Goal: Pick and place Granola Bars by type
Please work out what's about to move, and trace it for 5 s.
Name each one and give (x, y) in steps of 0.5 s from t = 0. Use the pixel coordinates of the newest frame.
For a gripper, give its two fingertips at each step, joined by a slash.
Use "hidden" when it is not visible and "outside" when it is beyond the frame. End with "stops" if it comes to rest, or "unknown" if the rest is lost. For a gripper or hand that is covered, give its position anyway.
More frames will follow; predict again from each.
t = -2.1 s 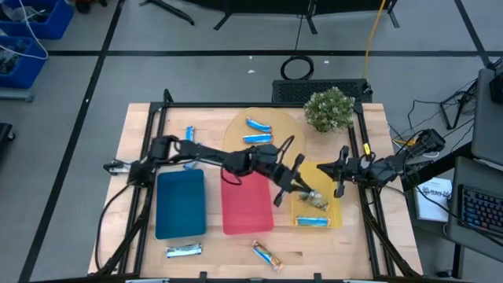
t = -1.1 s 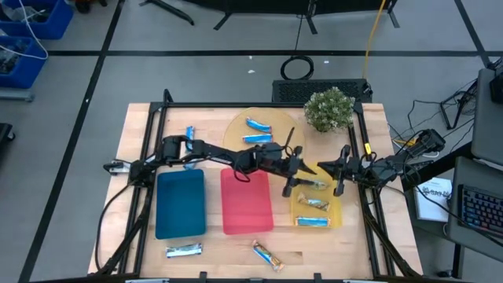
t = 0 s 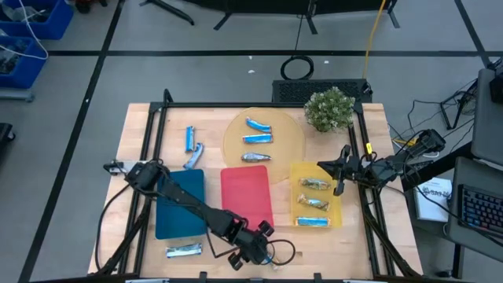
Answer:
blue and gold granola bar: (267, 256) (266, 256) (268, 261) (286, 241) (310, 190) (310, 186) (312, 194) stops
robot's left gripper: (267, 250)/(260, 257) (265, 250)/(259, 256) (262, 256)/(261, 257) (280, 243)/(280, 244) (304, 181)/(304, 182) (304, 185)/(304, 186) (309, 179)/(307, 185) (274, 166)/(273, 172) (254, 124)/(255, 130) (253, 117)/(254, 121) (254, 120)/(254, 125)

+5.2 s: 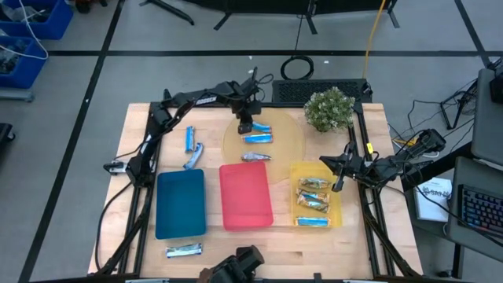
curved blue granola bar: (259, 125) (259, 126) (257, 127) (251, 148) (245, 169) (239, 189) (246, 180) (238, 181) stops
robot's left gripper: (252, 122)/(252, 127) (252, 124)/(252, 128) (249, 128)/(249, 129) (252, 119)/(252, 119) (246, 142)/(246, 142) (236, 189)/(236, 189) (241, 180)/(241, 180) (240, 178)/(240, 181) (238, 132)/(240, 142) (241, 129)/(243, 137) (247, 134)/(248, 142)

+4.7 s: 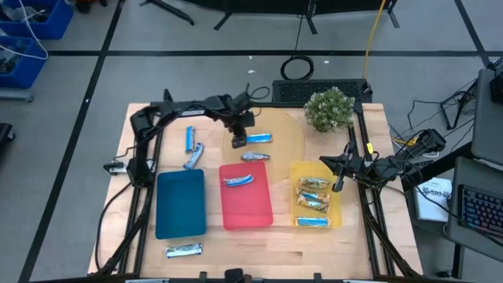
blue granola bar: (257, 138) (257, 140) (260, 138) (250, 152) (234, 178) (236, 191) (244, 199) (248, 208) stops
robot's left gripper: (245, 132)/(246, 140) (247, 135)/(248, 142) (251, 138)/(251, 138) (251, 151)/(251, 151) (235, 183)/(235, 183) (228, 197)/(228, 197) (233, 198)/(234, 200) (247, 169)/(247, 176) (240, 136)/(241, 143) (241, 149)/(242, 155) (244, 155)/(245, 160)

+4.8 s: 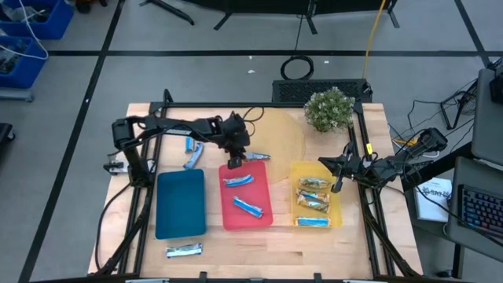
silver and red granola bar: (255, 156) (255, 152) (256, 145) (244, 174) (241, 190) (243, 193) stops
robot's left gripper: (246, 152)/(246, 158) (245, 156)/(245, 161) (247, 152)/(247, 153) (235, 176)/(235, 177) (232, 195)/(231, 196) (235, 189)/(234, 196) (238, 212)/(233, 221) (211, 184)/(210, 192) (202, 180)/(199, 190) (199, 216)/(194, 226) (195, 255)/(192, 264)
robot's right gripper: (320, 158)/(320, 158) (319, 158)/(319, 158) (319, 158)/(319, 158) (320, 158)/(320, 158) (319, 158)/(319, 158) (320, 158)/(320, 158) (319, 158)/(319, 158) (321, 155)/(321, 155) (316, 182)/(316, 182) stops

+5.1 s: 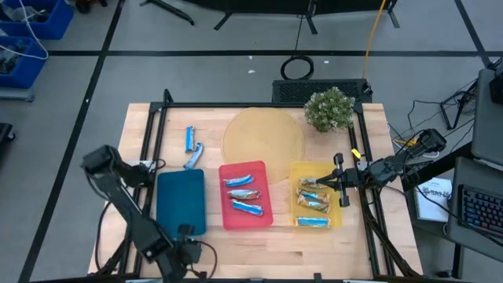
silver and blue granola bar: hidden hidden hidden (180, 244) (180, 224) (180, 205) (179, 192) (182, 188) (187, 184) stops
robot's left gripper: (193, 255)/(191, 265) (188, 251)/(187, 260) (182, 248)/(182, 257) (178, 239)/(179, 247) (186, 255)/(186, 256) (186, 213)/(186, 213) (177, 190)/(177, 190) (185, 186)/(186, 189) (193, 158)/(196, 164) (184, 131)/(189, 132) (187, 133)/(192, 134)

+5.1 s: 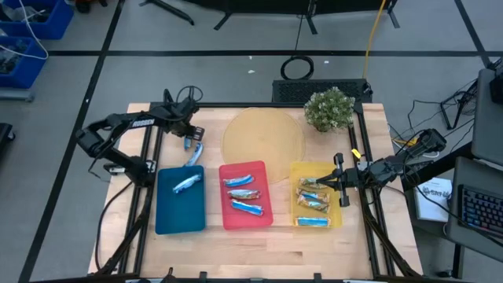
blue and white granola bar: (188, 138) (186, 135) (181, 156) (179, 185) (183, 203) (187, 204) stops
curved blue and white granola bar: (194, 156) (194, 156) (194, 156) (194, 156) (194, 156) (194, 156) (194, 156) (194, 156) (199, 151) (204, 146) (199, 148)
robot's left gripper: (186, 132)/(191, 134) (187, 132)/(188, 132) (192, 138)/(192, 138) (186, 181)/(186, 181) (185, 202)/(185, 202) (192, 178)/(195, 184) (193, 144)/(200, 150) (194, 146)/(200, 152) (197, 155)/(199, 156) (206, 140)/(207, 140) (191, 158)/(191, 158)

